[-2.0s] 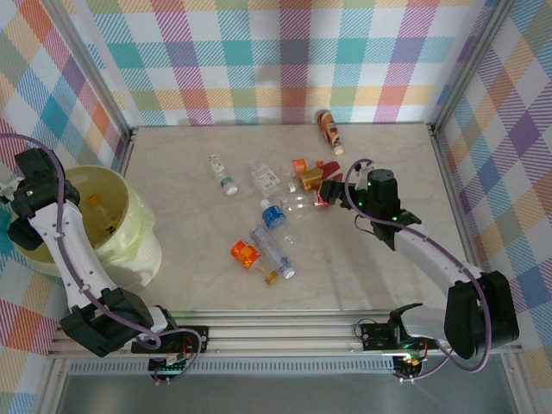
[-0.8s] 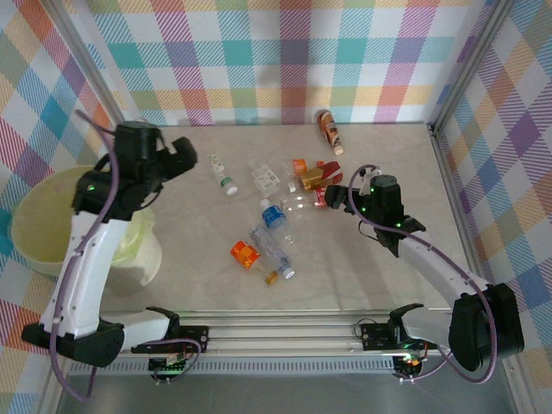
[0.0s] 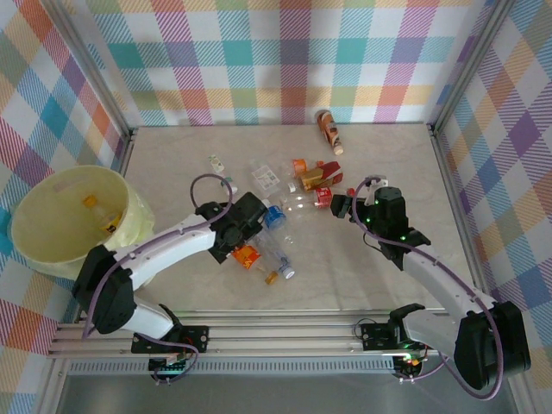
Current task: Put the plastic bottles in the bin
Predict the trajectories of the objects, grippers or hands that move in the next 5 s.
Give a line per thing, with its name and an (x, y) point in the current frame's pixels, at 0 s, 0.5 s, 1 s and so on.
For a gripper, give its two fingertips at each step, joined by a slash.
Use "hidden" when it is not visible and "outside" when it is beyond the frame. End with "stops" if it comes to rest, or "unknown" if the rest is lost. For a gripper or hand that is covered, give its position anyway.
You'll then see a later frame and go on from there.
orange-label bottle with yellow cap: (253, 261) (252, 261) (257, 265) (256, 260) (248, 232) (208, 196) (139, 173) (123, 192) (106, 210) (100, 219) (101, 221)
clear bluish bottle with white cap: (272, 252) (272, 252) (283, 245) stops
robot's left gripper: (222, 250)/(249, 231) (242, 262)/(263, 244) (244, 268)/(261, 253) (245, 265)/(259, 254) (237, 231)/(252, 223) (195, 191)/(215, 184) (116, 166)/(140, 156) (54, 169)/(81, 157) (51, 213)/(75, 201) (93, 212)/(116, 201) (93, 209)/(122, 196)
robot's right gripper: (339, 195)/(367, 199) (340, 195)/(368, 198) (339, 197)/(367, 199) (336, 199)/(363, 200) (327, 203)/(352, 199) (315, 208)/(337, 204) (313, 202)/(336, 199) stops

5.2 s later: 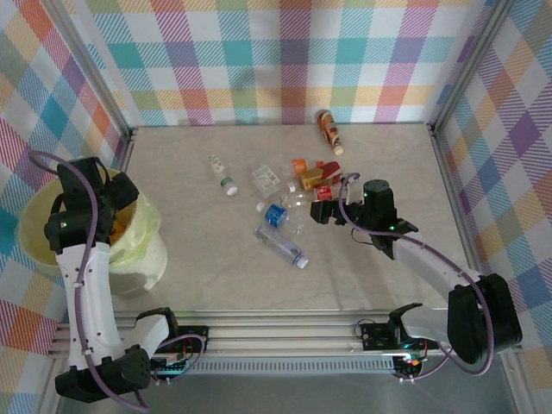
clear bluish bottle with white cap: (281, 245) (281, 245) (281, 245) (281, 245) (280, 245) (279, 238) (289, 199) (284, 191) (280, 190) (278, 189) (263, 187)
robot's left gripper: (92, 205)/(123, 190) (95, 193)/(130, 172) (157, 161)/(187, 149) (207, 159)/(236, 150) (206, 160)/(234, 150) (206, 162)/(235, 152) (233, 175)/(261, 166) (256, 183)/(285, 174) (265, 173)/(285, 165) (268, 171)/(282, 165) (252, 167)/(266, 162)
robot's right gripper: (312, 203)/(335, 199) (312, 216)/(334, 212) (302, 235)/(325, 226) (290, 262)/(311, 245) (282, 266)/(299, 248) (279, 259)/(289, 247) (286, 215)/(298, 207) (285, 208)/(294, 203) (282, 207)/(289, 201) (279, 208)/(290, 200) (288, 207)/(306, 193)

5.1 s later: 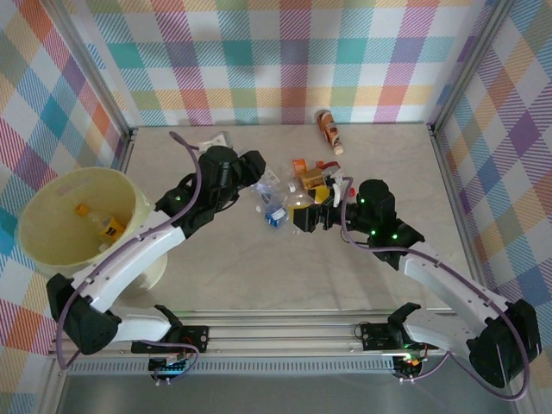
clear bluish bottle with white cap: (260, 186) (210, 179) (137, 179) hidden (77, 199) (82, 214) (87, 230) (85, 238) hidden (85, 238) (85, 238)
robot's left gripper: (245, 166)/(259, 161) (186, 157)/(203, 152) (107, 156)/(129, 148) (36, 173)/(58, 158) (18, 195)/(31, 177) (38, 214)/(42, 193) (42, 221)/(42, 182) (53, 187)/(60, 149) (122, 144)/(139, 116) (198, 140)/(223, 124) (194, 146)/(220, 131)
robot's right gripper: (292, 204)/(311, 190) (297, 200)/(321, 188) (296, 199)/(319, 187) (293, 200)/(316, 188) (295, 200)/(318, 189) (295, 202)/(319, 191) (299, 199)/(323, 188) (319, 191)/(347, 194) (336, 183)/(360, 196) (351, 175)/(367, 197) (350, 177)/(357, 198)

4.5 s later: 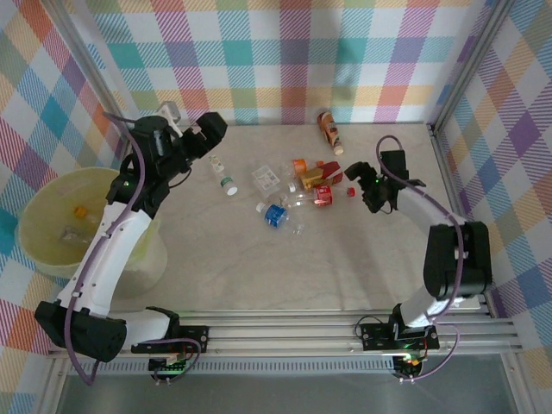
cola bottle with red label and cap: (316, 197) (316, 196) (316, 196) (320, 192) (324, 187) (322, 183) (320, 179) (302, 175) (255, 159) (188, 152) (107, 171)
robot's left gripper: (199, 140)/(223, 125) (194, 146)/(220, 131) (193, 152)/(219, 137) (195, 154)/(221, 139) (222, 159)/(249, 152) (295, 165)/(319, 186) (314, 176)/(330, 196) (303, 175)/(315, 187) (247, 148)/(266, 155) (161, 130)/(186, 131) (46, 160)/(70, 149)
robot's right gripper: (351, 175)/(366, 197) (350, 177)/(357, 198) (348, 178)/(352, 197) (349, 185)/(351, 193) (365, 166)/(368, 172) (356, 152)/(361, 154) (340, 152)/(343, 153) (333, 151)/(347, 154) (341, 153)/(359, 157) stops

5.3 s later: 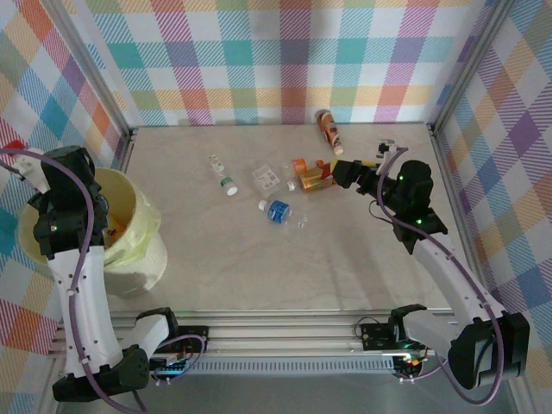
cola bottle with red label and cap: (59, 183) hidden hidden hidden (91, 225) stops
small green-label bottle: (223, 175) (223, 175) (223, 175) (223, 175) (223, 175) (223, 175) (223, 175) (223, 175) (221, 177) (219, 174) (216, 158)
robot's left gripper: (43, 197)/(65, 181) (61, 223)/(85, 199) (64, 219)/(92, 188) (106, 188)/(139, 163) (191, 156)/(226, 144) (210, 150)/(241, 140) (194, 161)/(220, 149) (205, 169)/(229, 158) (210, 176)/(226, 169) (211, 177)/(225, 171) (216, 152)/(232, 146)
robot's right gripper: (336, 159)/(356, 161) (336, 159)/(357, 161) (336, 160)/(357, 164) (337, 163)/(358, 169) (341, 165)/(363, 172) (346, 169)/(369, 177) (348, 171)/(372, 179) (348, 171)/(373, 179) (341, 176)/(364, 181) (320, 191)/(342, 186) (313, 194)/(335, 185)

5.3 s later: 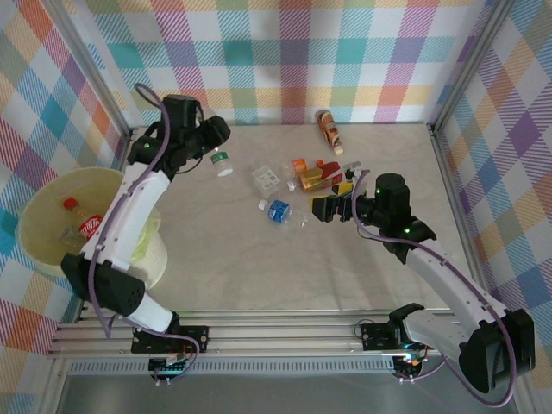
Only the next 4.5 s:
small green-label bottle: (215, 149) (164, 155) (110, 179) (110, 195) (111, 198) (112, 202) stops
robot's left gripper: (206, 141)/(223, 133) (150, 143)/(169, 133) (85, 173)/(106, 160) (95, 194)/(110, 179) (90, 195)/(113, 172) (89, 193)/(115, 166) (100, 178)/(125, 152) (150, 151)/(178, 134) (204, 149)/(233, 140) (208, 151)/(238, 140)
robot's right gripper: (312, 196)/(334, 187) (313, 196)/(337, 186) (314, 195)/(338, 186) (314, 195)/(338, 186) (315, 194)/(340, 187) (316, 194)/(341, 190) (303, 211)/(326, 203) (293, 226)/(313, 209) (286, 230)/(303, 212) (293, 233)/(304, 221)

